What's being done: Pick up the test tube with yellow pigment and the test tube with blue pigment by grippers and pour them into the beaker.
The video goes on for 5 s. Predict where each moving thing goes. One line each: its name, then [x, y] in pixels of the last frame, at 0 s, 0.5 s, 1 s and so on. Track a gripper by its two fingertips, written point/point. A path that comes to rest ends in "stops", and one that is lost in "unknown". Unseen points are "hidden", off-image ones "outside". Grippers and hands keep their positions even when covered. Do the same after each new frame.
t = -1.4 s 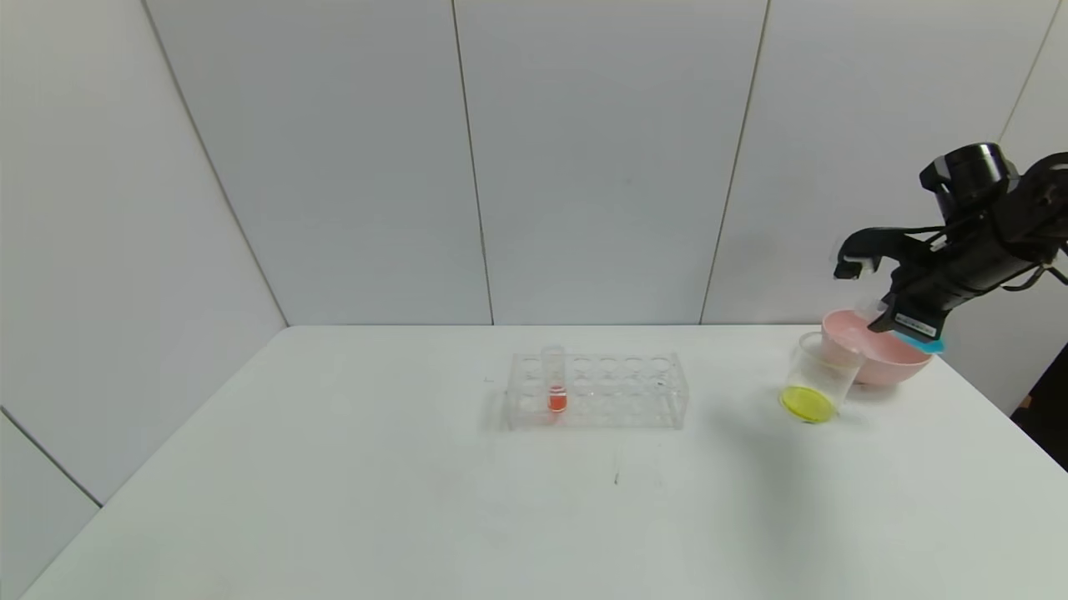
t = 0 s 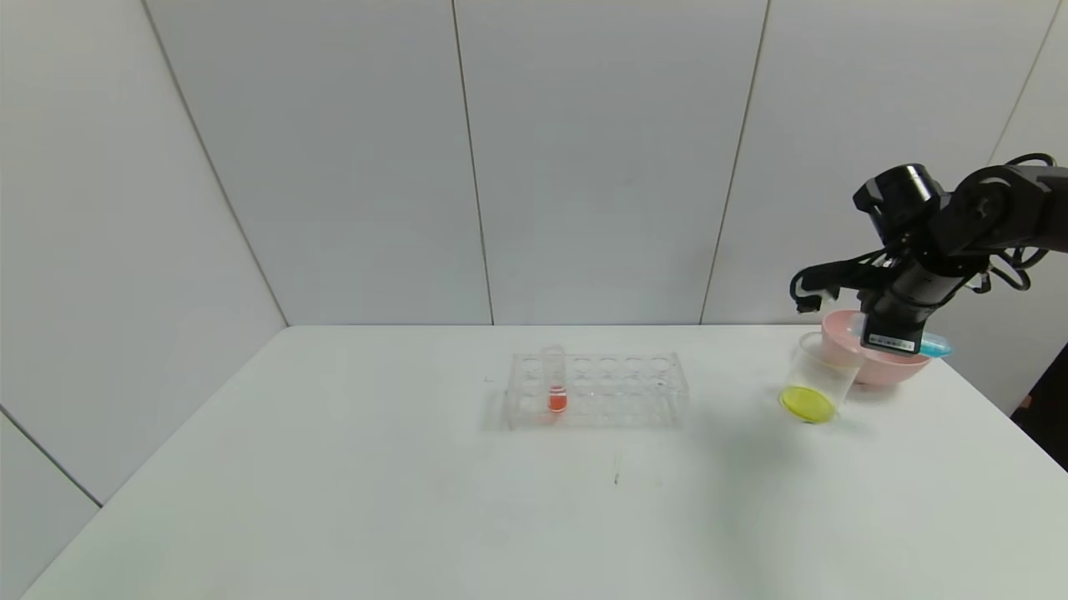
clear test tube for blue pigment: [886, 335] [889, 335] [888, 333] [891, 330] [893, 326] [871, 303] [852, 277] [865, 267] [887, 268] [872, 296] [862, 323]
robot's right gripper: [872, 342]/[875, 326] [874, 343]/[876, 327] [871, 341]/[873, 324] [875, 339]/[876, 322] [887, 336]/[886, 318] [860, 333]/[862, 315] [822, 265]/[832, 254] [852, 232]/[864, 229] [886, 252]/[900, 252] [867, 282]/[880, 282] [855, 286]/[880, 286]

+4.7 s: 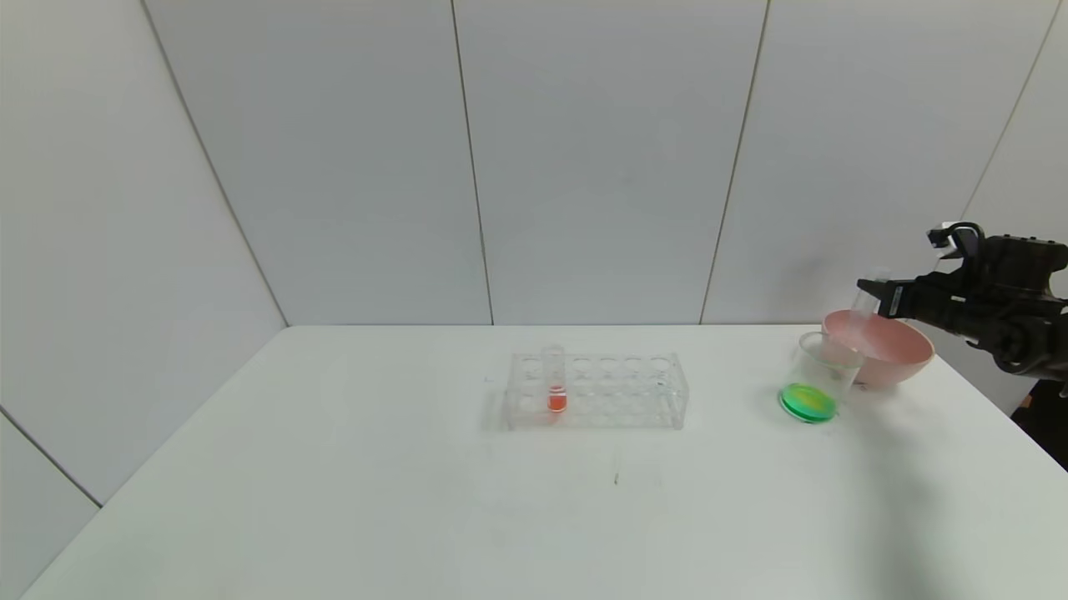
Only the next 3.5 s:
clear test tube for blue pigment: [866, 303] [861, 333] stops
robot's right gripper: [864, 285]/[877, 285] [849, 283]/[880, 283] [818, 255]/[862, 254] [834, 228]/[892, 228] [1057, 138]/outside outside stops

